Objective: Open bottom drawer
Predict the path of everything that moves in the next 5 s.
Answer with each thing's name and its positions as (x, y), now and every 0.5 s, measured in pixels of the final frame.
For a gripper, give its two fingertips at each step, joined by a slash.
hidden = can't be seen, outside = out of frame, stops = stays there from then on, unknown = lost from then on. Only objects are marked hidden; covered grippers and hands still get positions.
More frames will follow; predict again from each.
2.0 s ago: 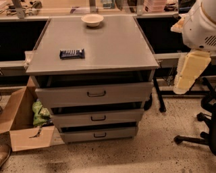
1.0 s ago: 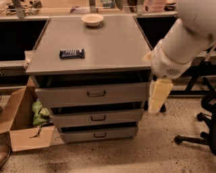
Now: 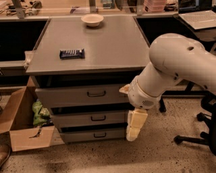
robot gripper with yellow fingers: (119, 90)/(130, 140) (121, 96)/(129, 144) (122, 108)/(128, 152) (122, 117)/(127, 162) (123, 124)/(126, 165) (123, 124)/(125, 165) (124, 128)/(125, 166) (126, 133)/(128, 167) (125, 138)/(127, 170) (123, 140)/(126, 170) (122, 137)/(125, 167)

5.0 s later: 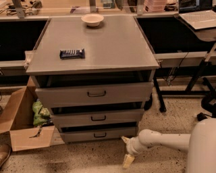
gray drawer with black handle: (99, 133) (99, 133) (99, 133) (99, 133) (99, 133) (99, 133) (99, 133) (99, 135) (100, 137) stops
robot gripper with yellow fingers: (122, 137)/(125, 167) (120, 129)/(124, 159) (120, 127)/(123, 155) (120, 126)/(122, 152) (119, 125)/(122, 151) (118, 125)/(121, 149) (117, 124)/(119, 144) (117, 129)/(118, 141) (117, 132)/(117, 141) (117, 133)/(117, 143) (116, 134)/(117, 144)

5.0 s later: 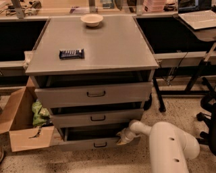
gray drawer with black handle: (100, 138) (100, 138) (100, 139) (100, 139) (100, 139) (100, 143) (100, 147) stops
robot gripper with yellow fingers: (116, 134)/(117, 144) (116, 133)/(118, 147) (115, 129)/(120, 155) (116, 130)/(121, 156) (117, 133)/(122, 159) (117, 143)/(120, 162) (117, 152)/(119, 164) (117, 152)/(119, 163) (117, 152)/(118, 161) (117, 152)/(118, 161) (117, 153)/(119, 164)

